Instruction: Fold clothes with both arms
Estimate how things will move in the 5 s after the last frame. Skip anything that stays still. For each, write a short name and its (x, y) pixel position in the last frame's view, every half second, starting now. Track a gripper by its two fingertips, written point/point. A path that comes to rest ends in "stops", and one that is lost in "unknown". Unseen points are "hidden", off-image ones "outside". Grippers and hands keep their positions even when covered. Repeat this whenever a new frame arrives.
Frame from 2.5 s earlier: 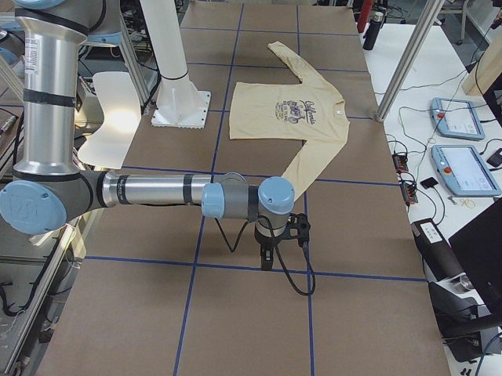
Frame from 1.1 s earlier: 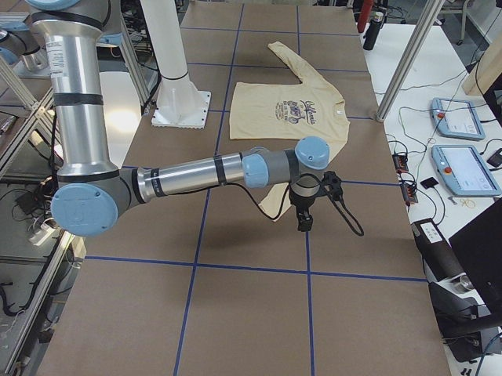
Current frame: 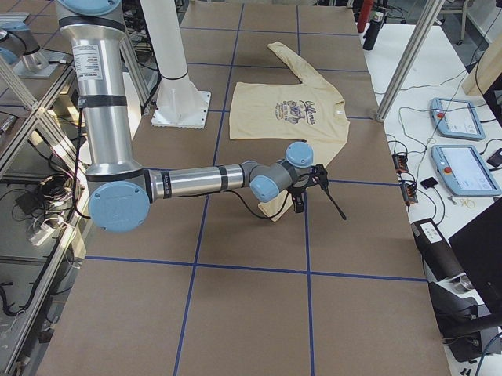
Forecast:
robot's right gripper: (291, 189)/(297, 209) (280, 194)/(285, 213) (274, 198)/(280, 217) (271, 202)/(277, 221) (270, 203)/(275, 222) (270, 204)/(274, 221) (270, 208)/(273, 219) (272, 211)/(272, 212) (273, 200)/(273, 200) (290, 162)/(290, 163) (314, 134)/(314, 134)

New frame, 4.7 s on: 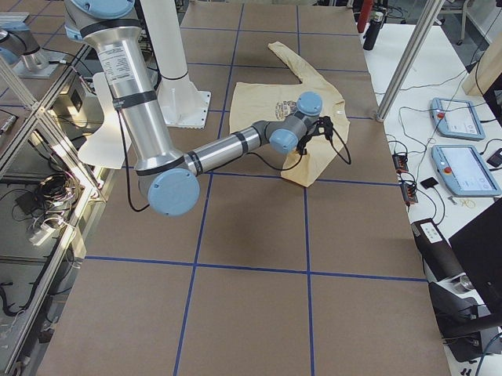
robot's left gripper: outside/(298, 1) outside/(298, 1) outside/(298, 1) outside/(298, 1) outside/(297, 1) outside/(296, 2) outside/(296, 3) outside/(297, 3) outside/(299, 4) (291, 13)/(292, 17) (281, 31)/(285, 35)
robot's right gripper: (299, 148)/(300, 149) (320, 129)/(320, 130) (331, 103)/(331, 104) (336, 74)/(336, 75) (332, 70)/(332, 70) (327, 75)/(327, 75) (323, 77)/(323, 78) (321, 69)/(325, 80) (321, 70)/(323, 84) (317, 84)/(318, 98) (310, 104)/(312, 119)

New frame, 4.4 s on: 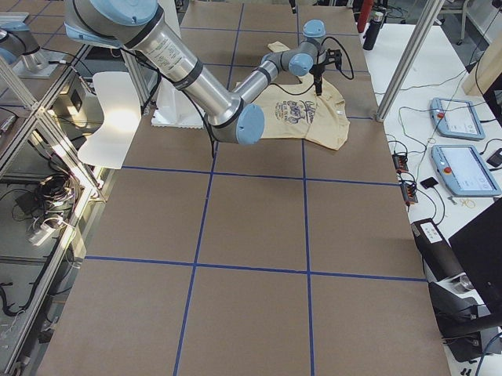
robot's left gripper: (293, 9)/(294, 14) (283, 27)/(287, 32) (274, 38)/(278, 43) (273, 39)/(277, 45) (272, 42)/(276, 47) (272, 43)/(275, 48) (273, 46)/(274, 48) (271, 47)/(271, 48) (286, 41)/(286, 41) (305, 31)/(306, 31) (312, 28)/(312, 28)
robot's right gripper: (318, 80)/(319, 94) (311, 101)/(312, 116) (308, 108)/(309, 124) (307, 108)/(309, 123) (307, 108)/(309, 123) (307, 108)/(309, 124) (307, 109)/(309, 125) (306, 111)/(307, 127) (307, 114)/(307, 130) (305, 126)/(305, 143) (303, 131)/(303, 148)

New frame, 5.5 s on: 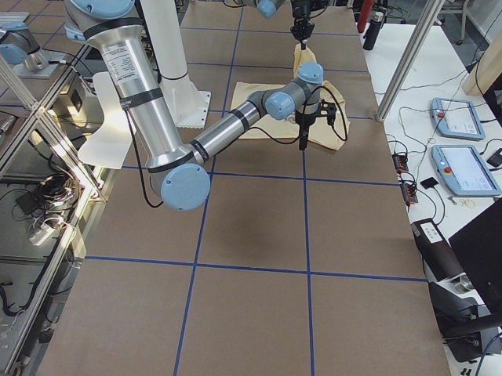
robot's left gripper: (303, 52)/(303, 52) (312, 74)/(312, 74) (308, 100)/(309, 100) (299, 117)/(303, 117) (292, 116)/(303, 117) (283, 101)/(293, 101) (268, 75)/(276, 75) (262, 63)/(269, 61) stops
robot's right gripper: (302, 132)/(302, 149) (301, 132)/(301, 149) (301, 133)/(300, 150) (301, 134)/(300, 151) (301, 133)/(300, 150) (292, 123)/(290, 139) (271, 113)/(268, 129) (249, 117)/(246, 131) (241, 125)/(238, 139) (240, 129)/(236, 142) (238, 130)/(235, 143)

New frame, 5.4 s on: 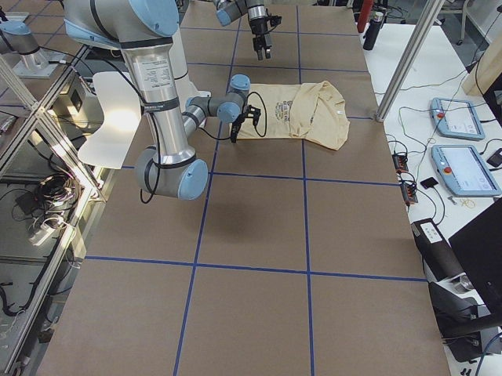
robot's left gripper: (261, 61)/(268, 60) (261, 61)/(268, 59) (261, 60)/(268, 59) (257, 63)/(263, 63) (240, 73)/(246, 77) (233, 77)/(238, 84) (234, 80)/(239, 88) (235, 82)/(240, 88) stops
robot's right gripper: (237, 131)/(234, 142) (235, 133)/(233, 140) (234, 133)/(234, 133) (235, 127)/(235, 127) (236, 124)/(235, 124) stops

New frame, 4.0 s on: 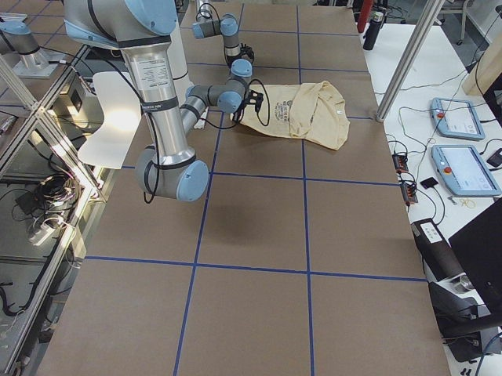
cream long-sleeved printed shirt: (292, 112) (292, 112) (292, 112) (290, 113) (288, 113) (286, 114) (289, 115) (292, 116) (295, 117) (299, 117) (303, 117)
robot's left gripper: (237, 82)/(241, 88) (237, 83)/(241, 88) (237, 85)/(241, 89) (239, 87)/(240, 87) (242, 83)/(242, 83) (233, 77)/(233, 77) (226, 75)/(226, 75) (241, 69)/(241, 70) (270, 58)/(270, 58) (294, 55)/(295, 55) (309, 60)/(309, 60)
robot's right gripper: (237, 122)/(237, 122) (237, 121)/(237, 122) (237, 121)/(237, 121) (238, 121)/(238, 121) (236, 120)/(235, 120) (224, 123)/(224, 123) (220, 119)/(220, 119) (240, 118)/(240, 118) (269, 113)/(268, 114) (295, 110)/(295, 111) (314, 118)/(314, 118)

